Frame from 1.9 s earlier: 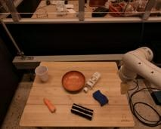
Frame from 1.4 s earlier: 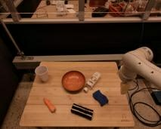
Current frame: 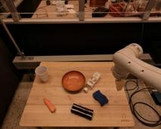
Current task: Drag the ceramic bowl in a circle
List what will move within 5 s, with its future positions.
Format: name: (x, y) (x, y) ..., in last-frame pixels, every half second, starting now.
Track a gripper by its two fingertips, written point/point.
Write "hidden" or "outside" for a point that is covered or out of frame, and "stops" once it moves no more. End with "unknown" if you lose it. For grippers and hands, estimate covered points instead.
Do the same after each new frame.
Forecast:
robot's right gripper: (119, 90)/(112, 73) (114, 88)/(106, 71) (109, 87)/(99, 71) (106, 86)/(94, 71) (102, 84)/(89, 70) (99, 83)/(86, 71) (97, 83)/(83, 71) (94, 81)/(84, 74) (89, 77)/(87, 76) (89, 76)/(86, 75) (88, 75)/(86, 74)

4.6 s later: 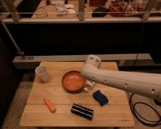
robot's right gripper: (88, 76)/(86, 75) (88, 75)/(85, 74) (88, 74)/(85, 73) (88, 74)/(85, 73) (89, 73)/(85, 72) (93, 76)/(80, 71) (93, 77)/(78, 72) (93, 77)/(78, 72) (93, 77)/(78, 72) (91, 77)/(76, 73) (90, 78)/(76, 74)

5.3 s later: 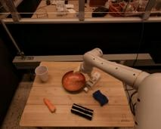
brown ceramic bowl: (74, 81) (74, 81) (74, 81) (74, 81) (70, 82) (75, 82) (84, 82) (78, 90) (73, 97) (71, 88) (70, 76)
white plastic bottle: (93, 82) (93, 82) (93, 82) (93, 82) (93, 82) (97, 84) (104, 86) stops
blue sponge: (100, 98) (100, 98) (100, 98) (100, 98) (100, 98) (102, 99) (105, 101) (105, 101) stops
robot's right gripper: (90, 78)/(75, 75) (90, 78)/(75, 76) (89, 78)/(75, 76) (84, 80)/(77, 80) (82, 82)/(81, 82) (85, 84)/(84, 84) (95, 86)/(94, 85) (94, 92)/(93, 92) (86, 98)/(85, 98) (83, 88)/(82, 88) (81, 77)/(80, 77)

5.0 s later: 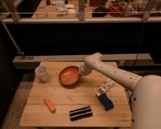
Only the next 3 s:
brown ceramic bowl: (70, 76) (76, 80) (83, 84) (81, 90) (77, 86) (73, 81) (70, 79)
robot's right gripper: (81, 77)/(80, 77) (88, 77)/(87, 77) (95, 87)/(94, 87) (93, 92)/(92, 91) (81, 90)/(80, 90) (78, 80)/(78, 80) (84, 79)/(83, 79)

